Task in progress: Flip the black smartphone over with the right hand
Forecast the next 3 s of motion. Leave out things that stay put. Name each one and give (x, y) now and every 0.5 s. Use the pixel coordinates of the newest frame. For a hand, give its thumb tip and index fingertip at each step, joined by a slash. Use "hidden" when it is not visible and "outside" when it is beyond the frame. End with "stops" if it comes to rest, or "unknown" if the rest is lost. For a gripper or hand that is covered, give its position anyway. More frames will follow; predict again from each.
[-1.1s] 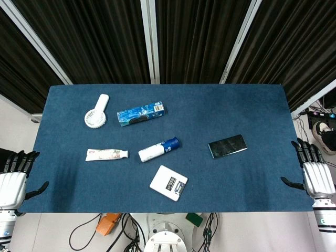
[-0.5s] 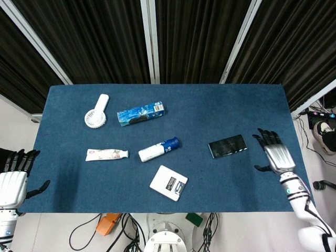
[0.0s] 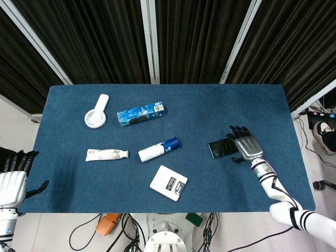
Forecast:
black smartphone with teal back: (228, 146) (228, 146) (227, 146) (226, 145) (226, 141) (219, 133) (217, 131)
right robot hand: (232, 159)/(227, 135) (230, 157)/(225, 137) (229, 156)/(224, 137) (229, 152)/(222, 137) (229, 145)/(222, 135) (225, 135)/(217, 117) (233, 129)/(226, 107)

